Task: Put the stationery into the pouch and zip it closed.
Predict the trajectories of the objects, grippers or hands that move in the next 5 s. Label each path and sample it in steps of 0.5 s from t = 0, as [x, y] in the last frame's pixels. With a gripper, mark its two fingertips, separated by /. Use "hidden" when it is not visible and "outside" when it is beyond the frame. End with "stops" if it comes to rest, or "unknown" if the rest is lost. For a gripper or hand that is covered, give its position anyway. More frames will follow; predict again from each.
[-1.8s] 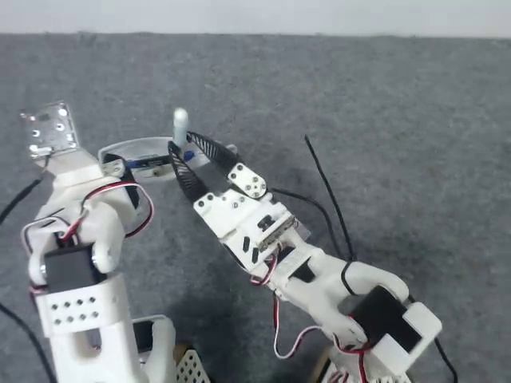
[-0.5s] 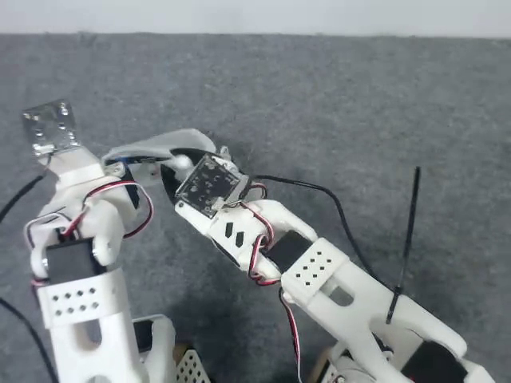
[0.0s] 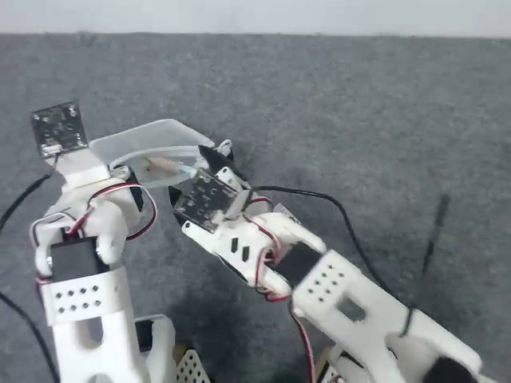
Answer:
translucent mesh zipper pouch: [156, 152] [155, 152] [166, 149] [171, 148] [171, 148] [171, 148] [171, 148] [171, 148] [171, 148] [161, 147] [143, 148]
pastel blue and peach pen: [176, 168] [176, 163] [184, 156] [186, 154] [183, 156] [179, 158] [175, 160] [172, 162] [170, 162] [164, 160] [151, 158]
blue and black pen: hidden hidden [170, 152] [170, 152] [169, 153] [171, 152] [173, 151] [174, 151] [176, 151] [164, 150] [146, 151]
left gripper: [113, 167]/[119, 165] [112, 163]/[117, 160] [114, 149]/[121, 147] [115, 144]/[122, 141] [115, 144]/[122, 141] [115, 144]/[122, 141] [115, 144]/[122, 141] [115, 144]/[122, 141] [117, 143]/[124, 141] [105, 145]/[113, 143] [87, 152]/[94, 150]
right gripper: [168, 186]/[199, 145] [188, 168]/[229, 132] [193, 166]/[234, 136] [189, 160]/[221, 139] [180, 152]/[197, 141] [176, 156]/[188, 146] [176, 166]/[188, 153] [174, 165]/[180, 160] [177, 160]/[183, 154] [237, 175]/[244, 170] [253, 190]/[263, 180]

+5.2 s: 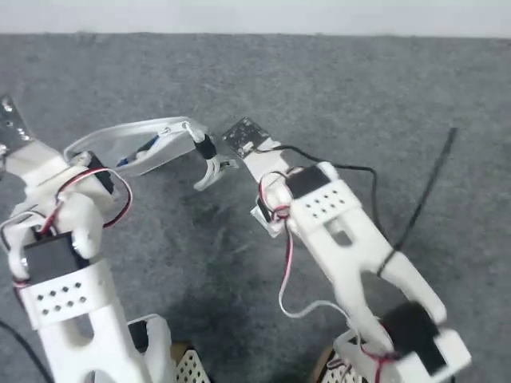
translucent mesh zipper pouch: [136, 148] [136, 149] [136, 149] [137, 152] [137, 152] [137, 152] [143, 154] [151, 157] [158, 160] stops
pastel blue and peach pen: [145, 156] [145, 156] [145, 156] [145, 161] [145, 161] [145, 161] [150, 164] [156, 167] [162, 170] stops
lavender eraser: hidden [291, 221] [291, 221] [287, 223] [279, 222] [284, 224] [268, 219] [248, 213] [227, 207] [221, 180] [211, 156]
blue and black pen: [139, 152] [139, 152] [139, 152] [140, 156] [140, 156] [140, 156] [146, 157] [153, 159] [161, 160] stops
left gripper: [80, 155]/[87, 152] [80, 155]/[87, 152] [80, 156]/[87, 153] [81, 157]/[89, 155] [81, 157]/[89, 155] [81, 157]/[89, 155] [89, 157]/[96, 154] [98, 156]/[105, 153] [107, 155]/[114, 153] stops
right gripper: [259, 196]/[271, 184] [263, 205]/[292, 185] [263, 209]/[291, 192] [267, 209]/[283, 199] [259, 208]/[274, 198] [263, 213]/[278, 202] [250, 207]/[268, 197] [233, 199]/[253, 189] [215, 190]/[238, 180] [207, 168]/[229, 155] [194, 148]/[214, 132]

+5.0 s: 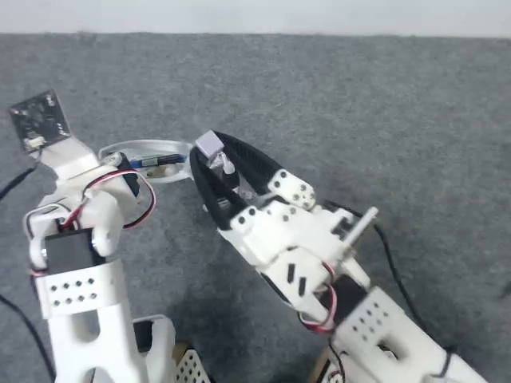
translucent mesh zipper pouch: [158, 161] [159, 162] [159, 162] [160, 164] [161, 164] [161, 165] [170, 162] stops
lavender eraser: [211, 156] [182, 148] [180, 153] [183, 166] [182, 165] hidden hidden hidden [180, 171] stops
left gripper: [109, 155]/[116, 152] [109, 155]/[116, 152] [109, 155]/[116, 153] [110, 156]/[117, 153] [110, 156]/[117, 153] [110, 156]/[117, 153] [120, 160]/[127, 158] stops
right gripper: [194, 148]/[214, 132] [168, 142]/[184, 129] [163, 143]/[184, 126] [169, 157]/[187, 140] [174, 163]/[179, 159] [169, 166]/[176, 161] [183, 179]/[191, 173] [205, 180]/[213, 174] [228, 177]/[236, 173] [223, 186]/[237, 177] [218, 194]/[238, 181]

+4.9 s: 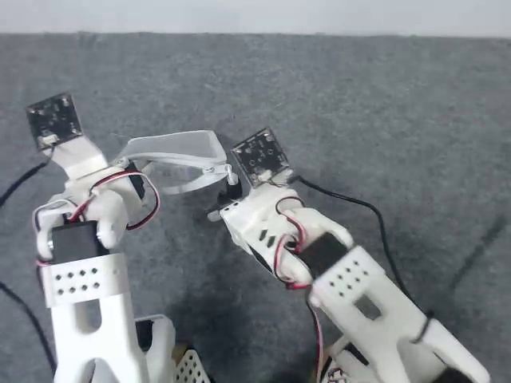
translucent mesh zipper pouch: [173, 161] [173, 161] [168, 162] [204, 168] [240, 175] [284, 185] [305, 191] [313, 180] [318, 177] [316, 159] [315, 140]
lavender eraser: [180, 171] [180, 171] [176, 172] hidden hidden hidden [300, 199] [312, 182] [315, 178] [316, 160] [317, 142]
left gripper: [122, 161]/[129, 160] [122, 161]/[129, 160] [117, 163]/[124, 161] [163, 160]/[179, 168] [209, 158]/[235, 175] [254, 160]/[287, 190] [234, 181]/[264, 218] [225, 186]/[253, 232] [259, 186]/[284, 222] [267, 178]/[285, 202] [276, 171]/[286, 181]
right gripper: [219, 194]/[239, 180] [214, 194]/[233, 183] [221, 207]/[232, 199] [229, 228]/[242, 215] [238, 249]/[251, 231] [248, 263]/[260, 241] [267, 241]/[284, 223] [287, 224]/[305, 210] [293, 220]/[311, 206] [299, 205]/[318, 193] [305, 190]/[324, 181]

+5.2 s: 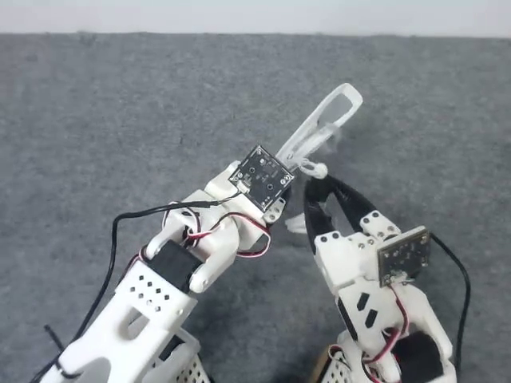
translucent mesh zipper pouch: [315, 133] [313, 129] [312, 125] [312, 134] [312, 151] [310, 151] stops
left gripper: [279, 168]/[287, 172] [277, 164]/[286, 171] [274, 160]/[285, 169] [275, 159]/[294, 177] [281, 160]/[306, 188] [282, 160]/[299, 178] [281, 163]/[291, 170] stops
right gripper: [307, 184]/[327, 176] [314, 168]/[332, 160] [320, 152]/[337, 145] [317, 150]/[333, 145] [306, 165]/[322, 160] [306, 164]/[322, 159] [313, 152]/[329, 148] [327, 123]/[342, 120] [351, 98]/[366, 96] [336, 140]/[361, 133] [321, 181]/[356, 170]

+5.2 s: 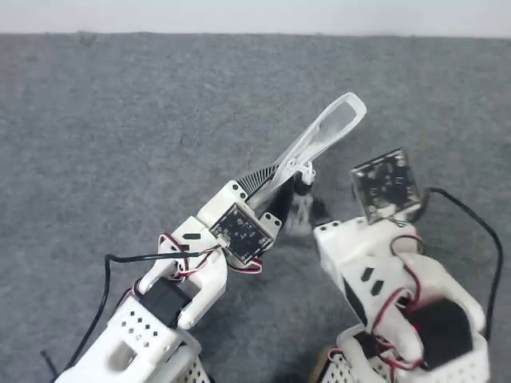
translucent mesh zipper pouch: [309, 148] [309, 148] [310, 149] [310, 149] [308, 144] [335, 138] [350, 148] [351, 163] [355, 174] [358, 184] [358, 184]
pastel blue and peach pen: [304, 144] [304, 144] [305, 145] hidden hidden [321, 145] [318, 152] [320, 163] [327, 173] [333, 181] [333, 181]
lavender eraser: hidden hidden hidden hidden hidden [351, 131] [345, 139] [343, 150] [348, 157] [352, 163] [352, 163]
blue and black pen: hidden hidden hidden hidden hidden [351, 144] [349, 158] [352, 172] [357, 179] [362, 184] [362, 184]
green and white glue stick: hidden hidden hidden hidden hidden hidden [295, 161] [298, 164] [302, 169] [306, 173] [306, 173]
left gripper: [280, 165]/[291, 172] [280, 166]/[292, 174] [282, 167]/[293, 175] [282, 166]/[293, 174] [283, 164]/[293, 171] [282, 169]/[287, 174] [281, 174]/[285, 178] [272, 168]/[277, 171] [257, 157]/[262, 160] [242, 147]/[247, 149] [229, 140]/[234, 142]
right gripper: [315, 198]/[354, 185] [306, 179]/[334, 166] [320, 163]/[342, 154] [342, 131]/[362, 124] [356, 93]/[373, 89] [401, 78]/[415, 76] [423, 103]/[441, 100] [414, 140]/[433, 136] [406, 173]/[420, 171] [397, 202]/[406, 201] [384, 214]/[391, 212]

